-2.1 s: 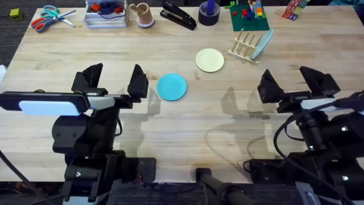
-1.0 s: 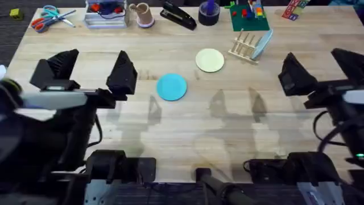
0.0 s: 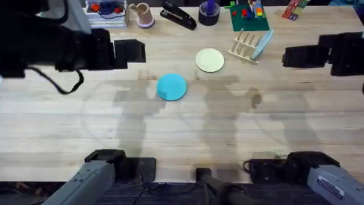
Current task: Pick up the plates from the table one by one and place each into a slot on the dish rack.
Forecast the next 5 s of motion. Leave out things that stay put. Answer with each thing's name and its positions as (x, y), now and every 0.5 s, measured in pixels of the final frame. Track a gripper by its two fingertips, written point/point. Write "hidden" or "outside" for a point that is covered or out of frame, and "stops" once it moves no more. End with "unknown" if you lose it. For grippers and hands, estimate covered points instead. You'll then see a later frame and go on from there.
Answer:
robot's left gripper: (102, 58)/(136, 56) (109, 59)/(135, 57) (133, 57)/(133, 57) (150, 60)/(150, 60) (155, 76)/(155, 76) (159, 81)/(159, 81) (163, 83)/(163, 83) stops
robot's right gripper: (288, 58)/(326, 57) (287, 59)/(324, 58) (287, 60)/(324, 60) (286, 62)/(324, 61) (286, 62)/(324, 61) (286, 62)/(324, 61) (282, 64)/(318, 63) (282, 64)/(318, 64) (287, 61)/(324, 64) (285, 58)/(318, 65) (256, 64)/(275, 79)

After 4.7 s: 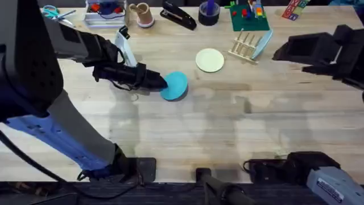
turquoise plate: (173, 86) (173, 86) (173, 86) (173, 86) (173, 86) (173, 86) (172, 86) (182, 86) (203, 76) (229, 61) (253, 54)
robot's left gripper: (165, 84)/(165, 84) (165, 84)/(165, 84) (165, 84)/(165, 84) (165, 84)/(165, 84) (165, 84)/(165, 84) (165, 84)/(165, 84) (164, 84)/(164, 84) (151, 72)/(151, 72) (143, 64)/(143, 64) (143, 54)/(143, 54) (133, 49)/(161, 62)
robot's right gripper: (278, 56)/(306, 68) (239, 72)/(256, 85) (206, 76)/(222, 86) (184, 78)/(200, 87) (173, 78)/(189, 87) (179, 87)/(182, 88) (180, 87)/(180, 87) (186, 84)/(186, 84) (205, 78)/(205, 78) (237, 63)/(237, 63) (260, 54)/(260, 54)

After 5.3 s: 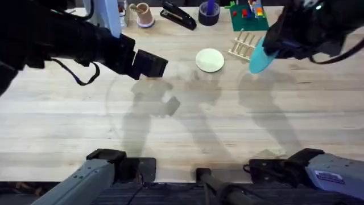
turquoise plate: (264, 53) (275, 36) (284, 33) (293, 30) (288, 24) (278, 23) (268, 26) (261, 32) (257, 38) (255, 42) (255, 42)
robot's right gripper: (274, 52)/(274, 52) (287, 30)/(287, 30) (308, 25)/(308, 25) (304, 24)/(304, 24) (301, 14)/(301, 14) (283, 16)/(283, 16) (274, 22)/(274, 22) (266, 28)/(266, 28) (263, 34)/(263, 34) (262, 36)/(262, 36) (259, 35)/(264, 36)

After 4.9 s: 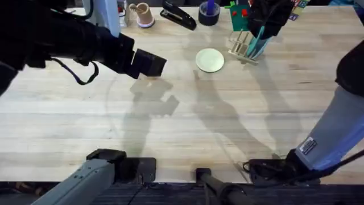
robot's left gripper: (130, 48)/(159, 61) (130, 48)/(159, 61) (130, 48)/(159, 61) (130, 48)/(159, 61) (130, 46)/(159, 60) (130, 45)/(159, 58) (132, 44)/(161, 56) (158, 46)/(158, 46) (177, 25)/(177, 25) (199, 29)/(199, 29) (208, 27)/(208, 27)
robot's right gripper: (260, 35)/(263, 36) (259, 34)/(266, 36) (268, 15)/(294, 20) (266, 15)/(303, 20) (288, 21)/(335, 28) (281, 57)/(320, 70) (270, 68)/(300, 84) (268, 69)/(298, 85) (267, 71)/(299, 83) (267, 75)/(300, 79) (267, 75)/(300, 79)

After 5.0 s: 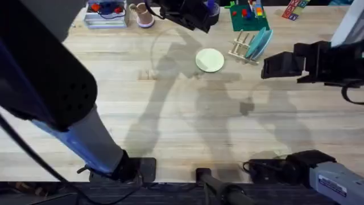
robot's left gripper: (208, 27)/(208, 27) (209, 40)/(209, 40) (205, 46)/(205, 46) (206, 51)/(206, 51) (206, 54)/(206, 54) stops
robot's right gripper: (267, 75)/(300, 79) (267, 75)/(300, 79) (263, 76)/(296, 80) (263, 76)/(296, 80) (263, 76)/(296, 80) (263, 77)/(296, 81) (263, 76)/(296, 82) (258, 67)/(285, 81) (242, 67)/(260, 82) (237, 66)/(251, 83) (235, 67)/(250, 83)

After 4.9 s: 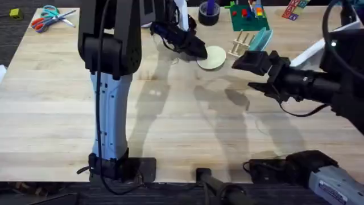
cream plate: (212, 58) (212, 58) (212, 58) (212, 58) (212, 58) (212, 58) (211, 57) (216, 58) (230, 60) (245, 55) (262, 40)
robot's left gripper: (206, 55)/(206, 55) (207, 55)/(207, 55) (207, 55)/(207, 55) (207, 55)/(207, 55) (206, 56)/(206, 56) (206, 56)/(206, 56) (206, 56)/(206, 56) (206, 56)/(206, 56) (201, 58)/(201, 58) (191, 37)/(191, 37) (181, 20)/(181, 20)
robot's right gripper: (236, 67)/(251, 83) (235, 65)/(250, 81) (228, 56)/(242, 73) (223, 54)/(235, 71) (214, 55)/(226, 70) (209, 50)/(220, 63) (215, 62)/(215, 62) (215, 63)/(215, 63) (226, 63)/(226, 63) (254, 59)/(254, 59) (286, 38)/(287, 38)

